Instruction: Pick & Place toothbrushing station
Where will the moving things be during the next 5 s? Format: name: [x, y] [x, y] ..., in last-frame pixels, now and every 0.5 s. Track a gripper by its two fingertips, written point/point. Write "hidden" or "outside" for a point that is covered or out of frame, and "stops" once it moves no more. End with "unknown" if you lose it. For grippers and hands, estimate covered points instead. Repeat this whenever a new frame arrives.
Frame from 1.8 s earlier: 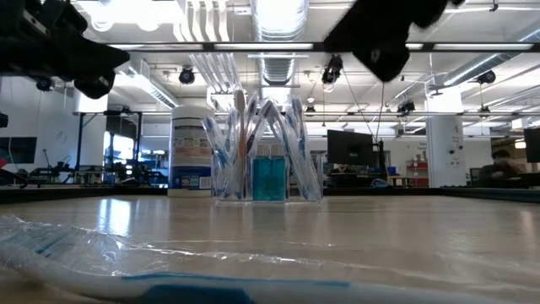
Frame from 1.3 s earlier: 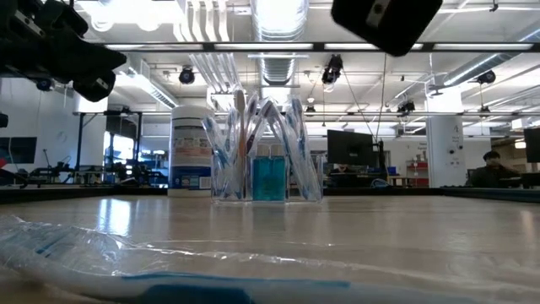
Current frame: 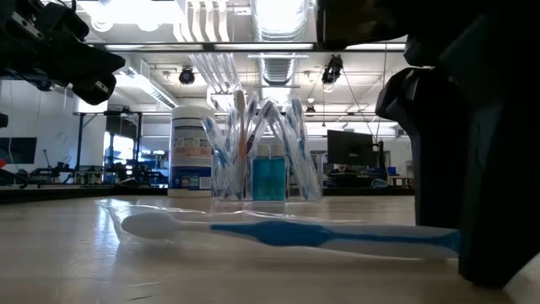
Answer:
wrapped blue and white toothbrush: [302, 235] [272, 191] hidden hidden [258, 10] [257, 10] [256, 9] [255, 8] [254, 8] [248, 10] [214, 28]
robot's left gripper: [120, 68]/[119, 67] [119, 67]/[117, 65] [121, 68]/[119, 66] [135, 65]/[134, 65] [150, 49]/[150, 48] [183, 30]/[176, 20] outside outside outside outside outside
robot's right gripper: [463, 285]/[426, 255] [383, 211]/[382, 209] outside [262, 21]/[262, 22] [263, 31]/[263, 31] [258, 22]/[258, 23] [257, 25]/[258, 25] [258, 30]/[259, 30] [258, 30]/[259, 31] [256, 22]/[259, 28] [256, 22]/[265, 36]

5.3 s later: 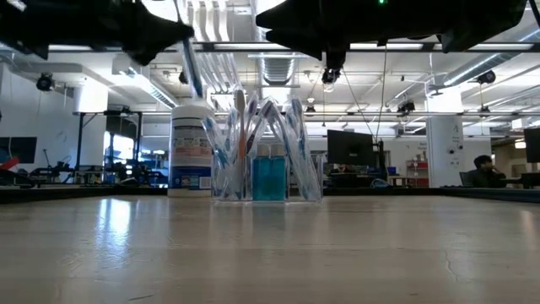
wrapped blue and white toothbrush: [187, 45] [206, 82] [225, 120] [231, 140] [228, 147] [222, 147] stops
robot's left gripper: [191, 30]/[190, 29] [207, 77]/[208, 76] [230, 111]/[231, 111] [238, 144]/[239, 144] [233, 146]/[237, 145] [232, 137]/[239, 136] [211, 87]/[216, 85] [153, 26]/[148, 22] outside [114, 17]/[113, 17] [112, 31]/[112, 30]
robot's right gripper: [256, 23]/[265, 37] [256, 20]/[265, 34] [256, 20]/[265, 34] [256, 20]/[265, 34] [256, 20]/[265, 35] [256, 20]/[265, 35] [256, 21]/[265, 35] outside outside [389, 2]/[389, 3] [410, 24]/[410, 25]

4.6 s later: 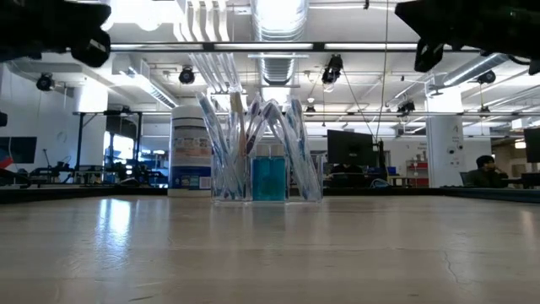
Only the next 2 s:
robot's left gripper: [110, 17]/[110, 17] [112, 32]/[112, 32] [114, 63]/[114, 63] stops
robot's right gripper: [394, 8]/[393, 8] [410, 30]/[409, 31] [409, 32]/[409, 32] [407, 36]/[407, 37] [407, 37]/[407, 37]

